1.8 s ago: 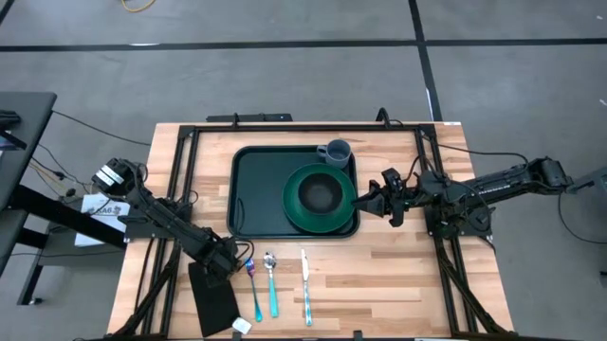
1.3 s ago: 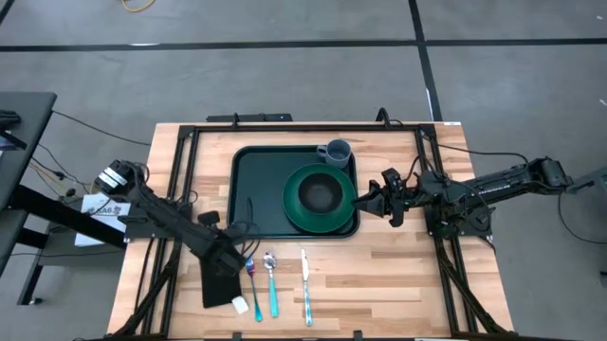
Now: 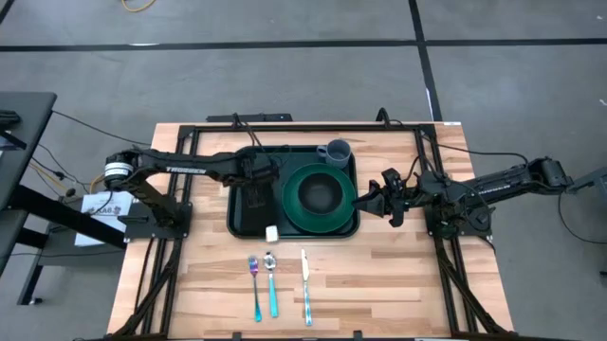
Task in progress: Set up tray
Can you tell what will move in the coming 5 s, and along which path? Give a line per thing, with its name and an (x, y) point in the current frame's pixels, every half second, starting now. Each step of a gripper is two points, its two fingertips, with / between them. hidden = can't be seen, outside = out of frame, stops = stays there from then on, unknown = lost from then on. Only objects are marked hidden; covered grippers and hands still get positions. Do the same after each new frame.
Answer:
robot's left gripper: (260, 179)/(260, 179) (265, 176)/(265, 176) (265, 170)/(265, 172) (265, 168)/(266, 175) (255, 190)/(259, 193) (246, 247)/(250, 249) (253, 287)/(258, 288) (251, 289)/(261, 290) (253, 285)/(263, 286) (253, 287)/(258, 287) (255, 288)/(255, 288)

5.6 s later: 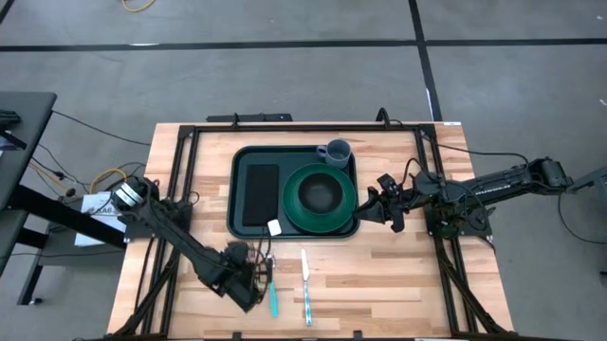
iridescent fork: (249, 275) (240, 217) (243, 188) (246, 188) (249, 189) stops
robot's left gripper: (252, 272)/(252, 272) (238, 209)/(238, 209) (244, 185)/(244, 185) (252, 187)/(252, 187) (253, 187)/(253, 187) (252, 186)/(253, 186) (251, 186)/(253, 186) (252, 186)/(254, 186) (269, 229)/(270, 229) (277, 279)/(282, 278) (281, 280)/(286, 281)

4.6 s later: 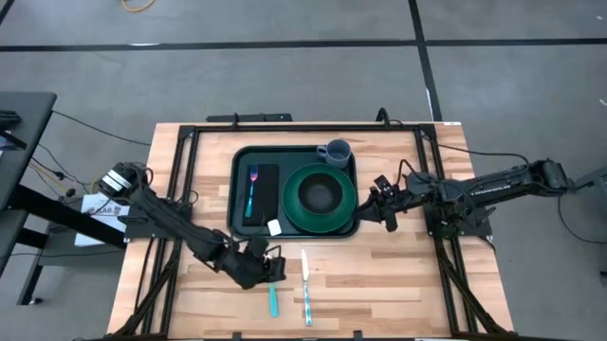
spoon with teal handle: (271, 284) (271, 284) (271, 284) (271, 284) (271, 284) (271, 284) (271, 284) (270, 283) (271, 282) (270, 275) (266, 245)
robot's left gripper: (281, 279)/(286, 279) (278, 282)/(283, 283) (269, 275)/(275, 276) (272, 290)/(279, 291) (270, 283)/(276, 283) (269, 288)/(275, 287) (270, 288)/(276, 287) (267, 288)/(274, 288) (270, 290)/(272, 290) (274, 284)/(276, 284) (266, 226)/(268, 226)
robot's right gripper: (352, 217)/(351, 215) (352, 215)/(352, 213) (354, 218)/(353, 216) (364, 221)/(362, 218) stops

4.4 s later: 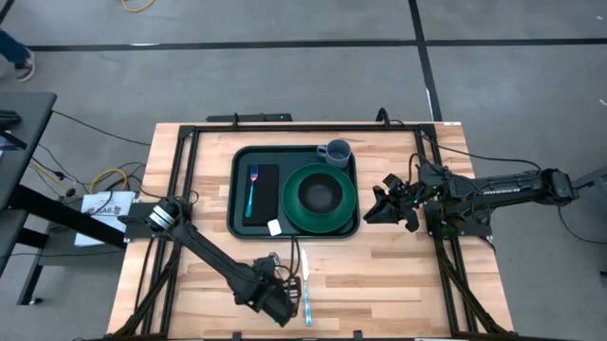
spoon with teal handle: (271, 281) (267, 251) (262, 221) (258, 191) stops
robot's left gripper: (276, 292)/(278, 292) (268, 238)/(270, 238) (253, 206)/(255, 205) (258, 198)/(259, 198) (256, 191)/(258, 191) (260, 194)/(261, 193) (257, 194)/(261, 194) (261, 191)/(265, 191) (296, 205)/(300, 205) (305, 270)/(307, 270) (313, 302)/(318, 303)

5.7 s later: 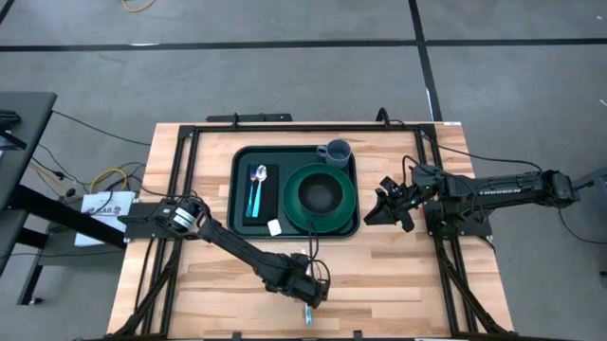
knife with blue handle: (306, 287) (306, 287) (306, 286) (306, 286) (298, 283) stops
robot's left gripper: (303, 291)/(311, 292) (305, 296)/(312, 297) (302, 294)/(304, 295) (300, 294)/(300, 294) (294, 289)/(294, 289) (293, 287)/(293, 287) (290, 283)/(298, 285) (291, 292)/(298, 294) (290, 300)/(297, 302) (287, 299)/(293, 301) (290, 302)/(291, 302)

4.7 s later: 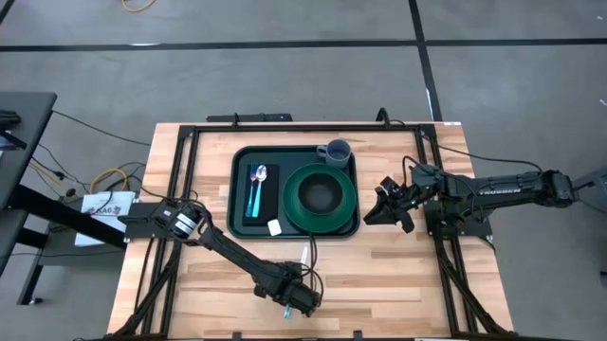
knife with blue handle: (296, 282) (295, 282) (280, 278) (285, 196) (276, 184) (264, 189) (266, 191) stops
robot's left gripper: (288, 301)/(290, 301) (288, 301)/(289, 301) (283, 282)/(284, 282) (293, 214)/(294, 215) (255, 191)/(256, 191) (263, 203)/(264, 203) (267, 203)/(268, 203) (267, 207)/(268, 207) (267, 206)/(269, 206) (266, 206)/(270, 206) (272, 202)/(275, 202)
robot's right gripper: (366, 223)/(364, 221) (366, 223)/(364, 221) (366, 223)/(364, 221) (367, 225)/(365, 223) (367, 225)/(365, 223) (366, 223)/(364, 220) (364, 216)/(363, 214) (364, 216)/(363, 214) (363, 215)/(362, 212) (360, 202)/(361, 198) (362, 201)/(362, 197)

